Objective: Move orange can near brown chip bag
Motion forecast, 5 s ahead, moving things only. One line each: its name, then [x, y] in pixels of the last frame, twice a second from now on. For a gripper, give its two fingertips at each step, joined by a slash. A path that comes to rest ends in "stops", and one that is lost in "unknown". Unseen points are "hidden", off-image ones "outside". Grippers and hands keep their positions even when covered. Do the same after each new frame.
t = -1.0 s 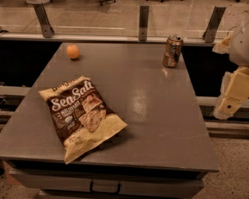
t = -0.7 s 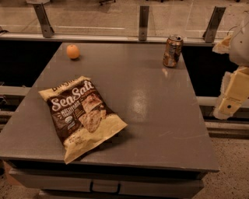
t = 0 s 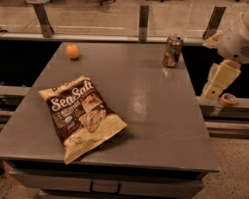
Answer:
orange soda can: [173, 51] [173, 51] [173, 51] [173, 51] [173, 51] [173, 48] [173, 44] [173, 41] [173, 40] [151, 23] [136, 14]
robot gripper with yellow fingers: [207, 96]/[205, 44] [189, 80]/[199, 35] [172, 63]/[194, 26] [172, 55]/[193, 32] [169, 54]/[185, 40] [169, 49]/[181, 37] [168, 44]/[176, 34] [167, 40]/[173, 32] [166, 39]/[172, 31] [145, 21]/[151, 13] [131, 12]/[137, 4]

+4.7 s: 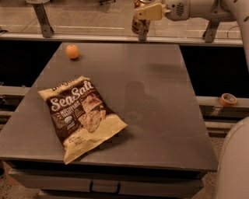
orange soda can: [142, 16] [134, 14] [117, 15] [97, 18] [86, 25] [80, 34] [79, 42] [82, 44] [84, 47] [86, 49] [86, 49]
robot gripper with yellow fingers: [136, 13]/[142, 6] [128, 11]/[135, 4] [111, 12]/[118, 5] [90, 16]/[96, 8] [78, 23]/[85, 15] [72, 32]/[79, 24] [71, 40]/[78, 32] [73, 42]/[80, 34] [75, 46]/[82, 37] [77, 49]/[85, 39] [79, 50]/[90, 38]

